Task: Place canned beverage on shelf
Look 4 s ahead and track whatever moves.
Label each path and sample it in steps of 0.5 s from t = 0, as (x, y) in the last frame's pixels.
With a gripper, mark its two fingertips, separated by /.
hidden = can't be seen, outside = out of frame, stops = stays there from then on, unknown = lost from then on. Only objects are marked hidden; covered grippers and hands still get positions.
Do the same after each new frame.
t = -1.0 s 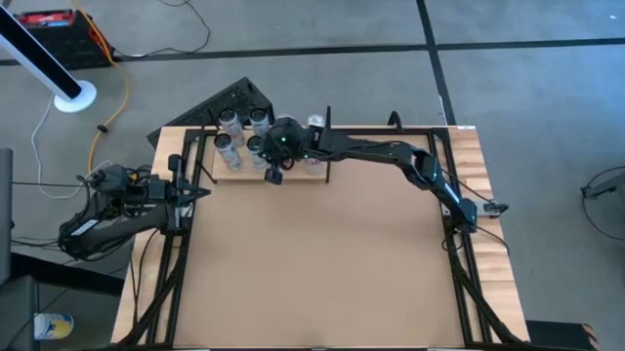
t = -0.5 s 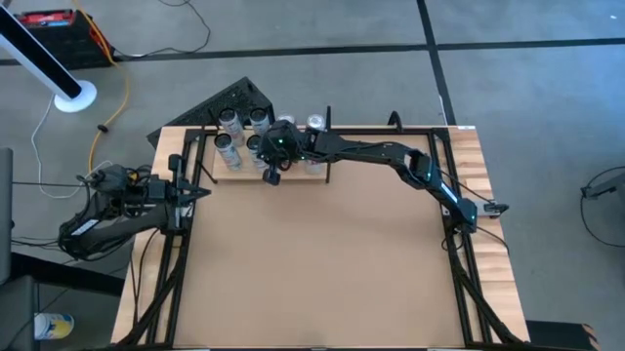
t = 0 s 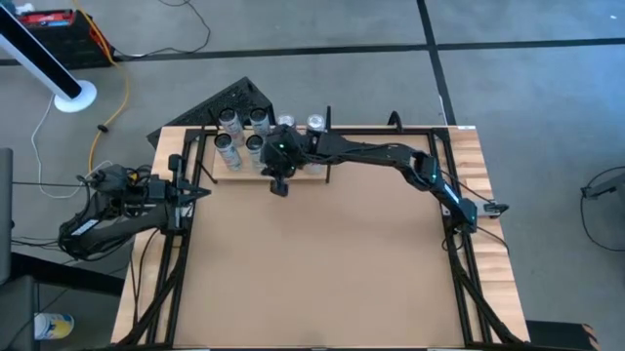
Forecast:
robot's left gripper: (210, 192)/(210, 192) (219, 190)/(219, 190) (233, 192)/(233, 192) (241, 192)/(241, 192) (244, 192)/(244, 192) (247, 196)/(247, 196) stops
robot's right gripper: (261, 172)/(261, 171) (297, 193)/(297, 192) (334, 180)/(334, 179) (370, 178)/(370, 177) (385, 177)/(385, 176) (389, 174)/(389, 173) (388, 175)/(389, 174) (387, 179)/(388, 178) (387, 182)/(388, 181)

